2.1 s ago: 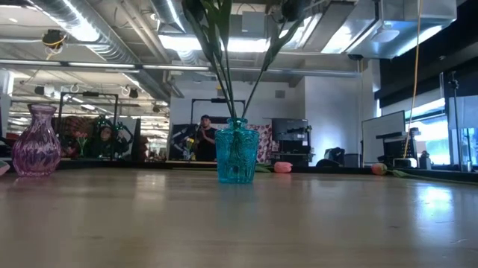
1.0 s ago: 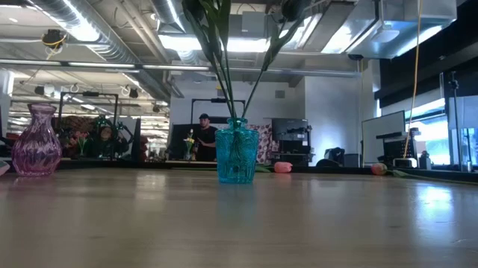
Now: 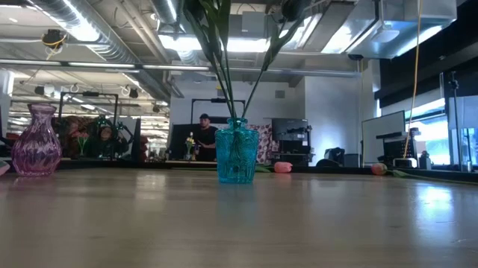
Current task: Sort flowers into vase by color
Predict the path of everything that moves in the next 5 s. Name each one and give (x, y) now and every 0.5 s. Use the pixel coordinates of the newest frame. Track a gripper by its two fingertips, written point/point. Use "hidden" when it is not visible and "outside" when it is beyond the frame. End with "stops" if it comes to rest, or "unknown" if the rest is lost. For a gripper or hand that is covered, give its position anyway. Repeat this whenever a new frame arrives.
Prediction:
pink tulip: (177, 19) (216, 36) (155, 40) (111, 40) (86, 41) (73, 43) (72, 42) (74, 43) (68, 50) (50, 56) (45, 58)
robot's left gripper: outside outside outside outside outside outside outside outside (87, 18)/(86, 16) (47, 51)/(42, 42) outside

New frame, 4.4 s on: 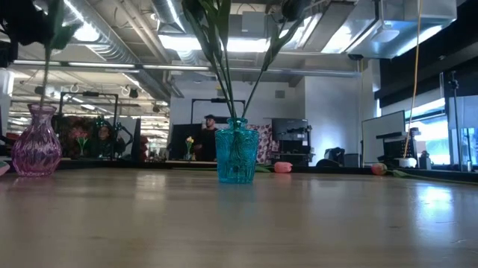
pink tulip: (51, 56) (46, 58) (41, 59) stops
pink tulip: (3, 167) (3, 167) (3, 167) (3, 167) (3, 167) (5, 158) (15, 110) (26, 62) hidden hidden hidden
robot's left gripper: (56, 47)/(51, 39) (1, 45)/outside outside outside outside outside outside outside outside outside outside

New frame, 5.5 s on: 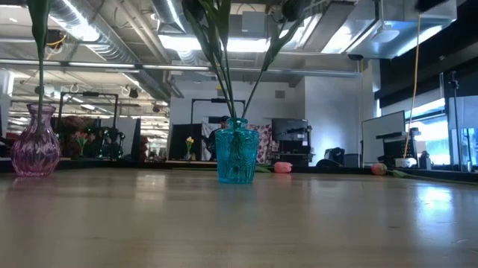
pink glass vase: (36, 144) (36, 144) (36, 144) (38, 149) (39, 154) (41, 157) (44, 157) stops
pink tulip: (40, 60) (40, 60) (40, 60) (79, 99) (117, 138) (140, 162) (143, 164) stops
pink tulip: (84, 31) (90, 34) (87, 37) (98, 86) (109, 134) (117, 163) stops
robot's left gripper: outside (114, 3)/(114, 3) (110, 13)/(110, 13) (101, 37)/(101, 35) (92, 50)/(93, 47) (85, 50)/(85, 47) (94, 57)/(97, 52) (136, 80)/(144, 76) (176, 116)/(183, 114) (130, 133)/(140, 132) (80, 137)/(95, 140)
robot's right gripper: outside/(423, 5) (400, 7)/(383, 31) (376, 20)/(367, 38) (380, 19)/(369, 38) (376, 19)/(367, 37) (377, 20)/(367, 38) (370, 28)/(358, 40) (367, 47)/(363, 54) (373, 63)/(367, 71) (361, 73)/(358, 78) (351, 80)/(351, 83)

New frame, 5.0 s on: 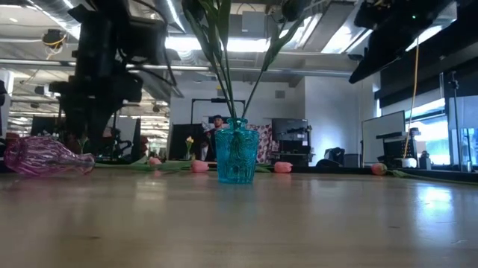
pink glass vase: (46, 157) (46, 157) (49, 157) (48, 157) (47, 157) (46, 157) (80, 142) (114, 128) (148, 113) (142, 119) (146, 128)
pink tulip: (143, 165) (143, 165) (143, 165) (143, 165) (143, 165) (143, 165) (155, 132) (166, 98) (178, 64) (173, 68) (173, 75)
pink tulip: (119, 163) (119, 163) (119, 163) (119, 163) (119, 163) (119, 163) (137, 133) (155, 102) (173, 71) (166, 75) (166, 81)
robot's left gripper: (80, 137)/(95, 140) (70, 154)/(83, 161) (78, 168)/(85, 174) (75, 167)/(84, 174) (65, 165)/(75, 172) (74, 169)/(80, 173) (138, 162)/(145, 165) (156, 125)/(163, 123) (162, 94)/(166, 91) (156, 98)/(159, 95) (161, 114)/(167, 112)
robot's right gripper: (351, 80)/(351, 83) (354, 81)/(352, 84) (359, 84)/(356, 87) (359, 84)/(356, 88) (360, 85)/(357, 88) (363, 87)/(359, 90) (367, 89)/(363, 92) (371, 92)/(367, 95) (352, 78)/(352, 84) (324, 47)/(325, 53) (323, 46)/(324, 51)

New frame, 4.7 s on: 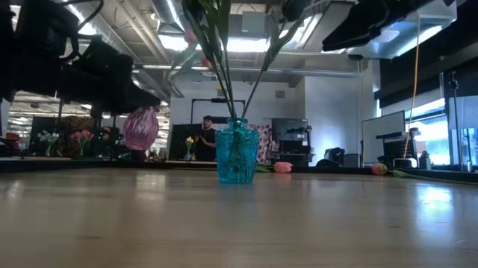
pink glass vase: (143, 124) (149, 132) (166, 136) (176, 144) (178, 148) (181, 149) (180, 149) (175, 149) stops
pink tulip: (173, 71) (173, 77) (185, 80) (199, 88) (203, 90) (199, 85) (193, 80) stops
pink tulip: (166, 79) (167, 83) (181, 86) (196, 93) (200, 95) (196, 90) (189, 86) stops
robot's left gripper: (156, 103)/(160, 100) (160, 118)/(166, 116) (170, 115)/(176, 112) (187, 126)/(194, 124) (188, 127)/(195, 125) (194, 133)/(200, 131) (185, 136)/(193, 135) (184, 133)/(191, 131) (182, 130)/(189, 129) (173, 124)/(179, 122) (158, 115)/(160, 113)
robot's right gripper: (323, 44)/(323, 50) (325, 48)/(325, 54) (323, 52)/(323, 56) (323, 53)/(322, 58) (327, 55)/(321, 64) (333, 58)/(324, 68) (332, 57)/(324, 69) (323, 65)/(316, 77) (320, 86)/(313, 95) (318, 86)/(314, 96) (304, 116)/(310, 120)

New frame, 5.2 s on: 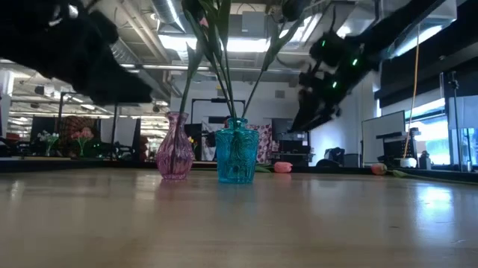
pink tulip: (245, 168) (245, 168) (237, 168) (229, 168) (224, 168) (220, 168) (218, 168) (218, 168) (200, 168) (163, 169) (127, 170)
robot's left gripper: (152, 100)/(150, 92) (145, 77)/(141, 62) (141, 95)/(140, 85) (139, 102)/(141, 101) (162, 124)/(164, 125) (186, 142)/(188, 141) (202, 155)/(204, 155) (197, 168)/(198, 170) (161, 170)/(162, 170) (118, 162)/(121, 163) (135, 171)/(141, 173)
robot's right gripper: (292, 129)/(303, 131) (276, 158)/(288, 161) (273, 171)/(280, 172) (264, 172)/(264, 172) (266, 172)/(267, 172) (286, 143)/(286, 146) (310, 119)/(310, 121) (316, 114)/(315, 113) (320, 111)/(315, 111) (347, 133)/(338, 130) (358, 116)/(352, 117)

